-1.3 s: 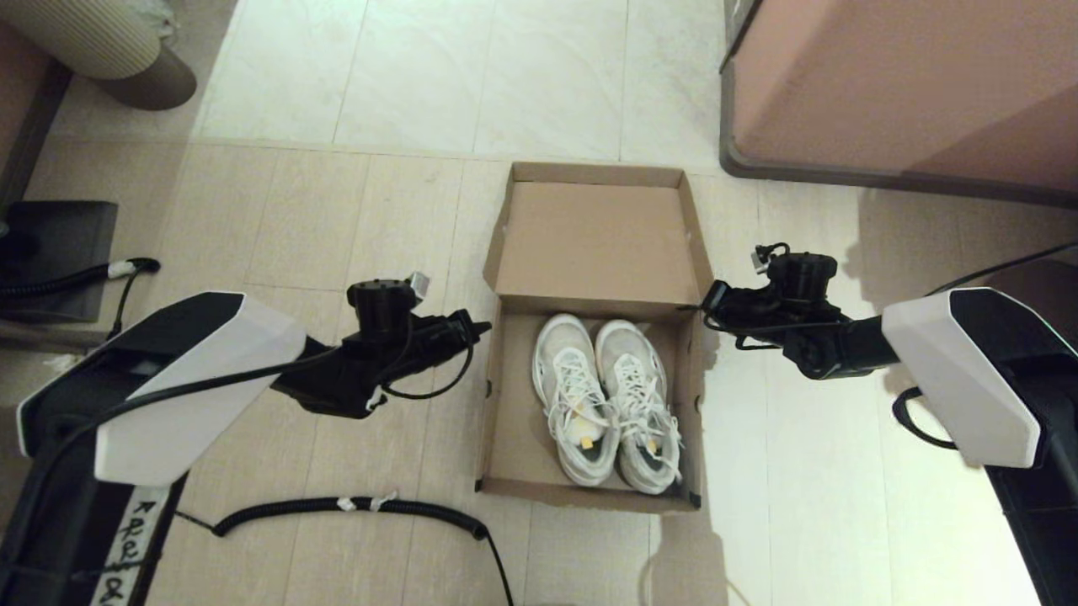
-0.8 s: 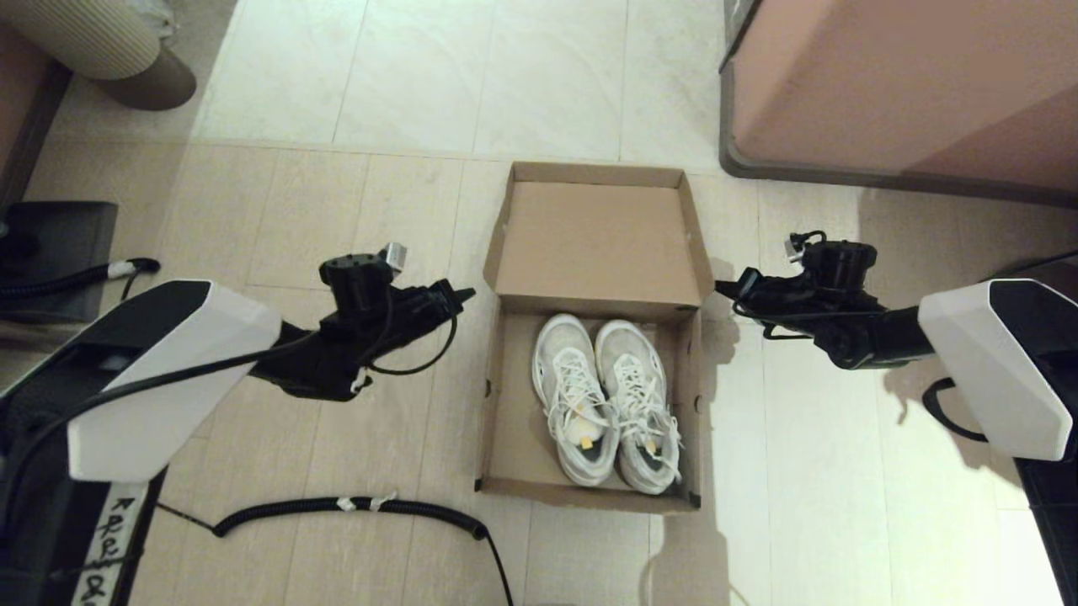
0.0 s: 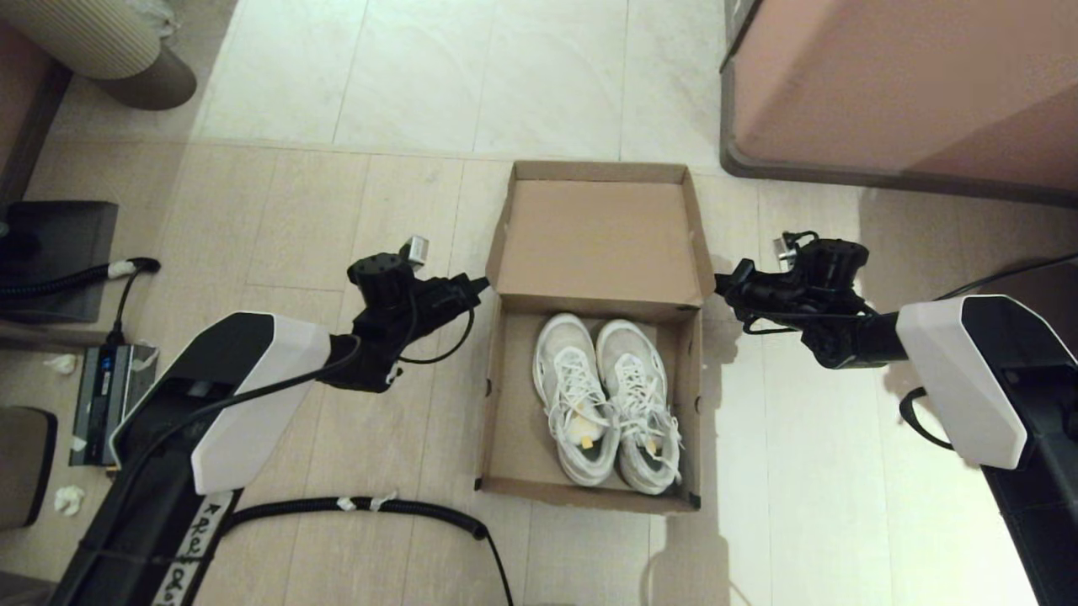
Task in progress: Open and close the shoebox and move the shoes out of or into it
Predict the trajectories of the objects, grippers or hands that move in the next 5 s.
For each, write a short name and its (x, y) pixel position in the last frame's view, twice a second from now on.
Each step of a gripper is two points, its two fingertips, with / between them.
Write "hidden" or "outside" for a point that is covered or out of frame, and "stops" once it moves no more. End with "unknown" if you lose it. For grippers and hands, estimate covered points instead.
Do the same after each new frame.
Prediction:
brown cardboard shoebox: (596, 332) (598, 290) (605, 278) (615, 275) (620, 284) (612, 377) (596, 397) stops
robot's left gripper: (497, 285)/(498, 284) (501, 288)/(502, 287) (501, 279)/(502, 278) (499, 264)/(500, 263) (500, 256)/(501, 255) (496, 242)/(497, 242) (484, 230)/(485, 230) (469, 232)/(470, 232) (376, 239)/(378, 239) (119, 361)/(123, 361) outside
robot's right gripper: (696, 272)/(697, 273) (688, 258)/(688, 260) (699, 244)/(699, 245) (733, 232)/(732, 234) (733, 252)/(732, 254) (738, 282)/(737, 284) (757, 289)/(756, 291) (755, 234)/(755, 236) (803, 254)/(804, 254) outside outside

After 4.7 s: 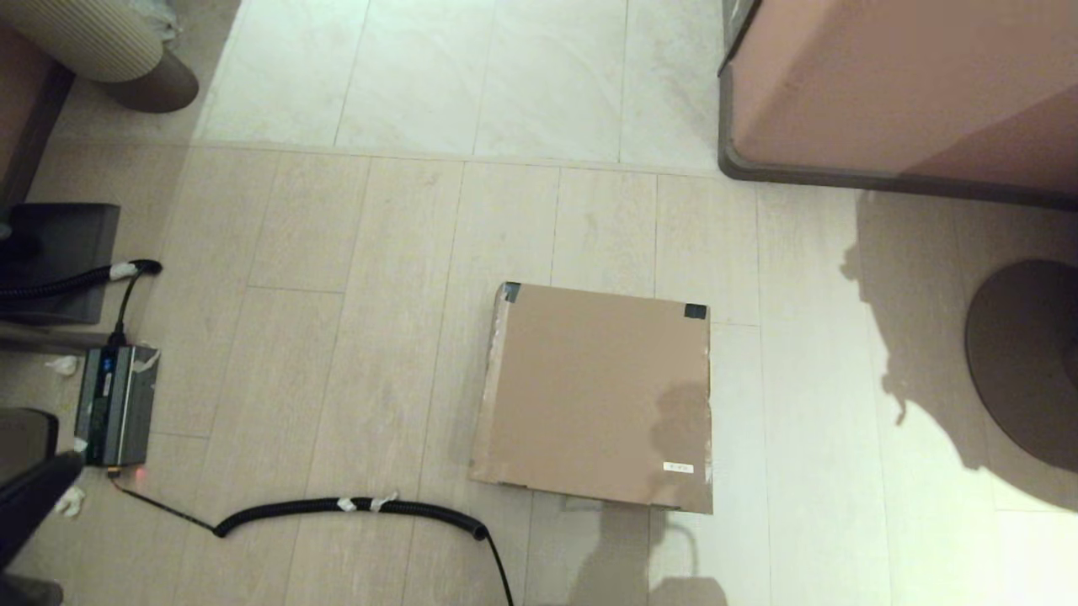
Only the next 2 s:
robot's left gripper: (62, 465)/(67, 465) outside outside outside outside

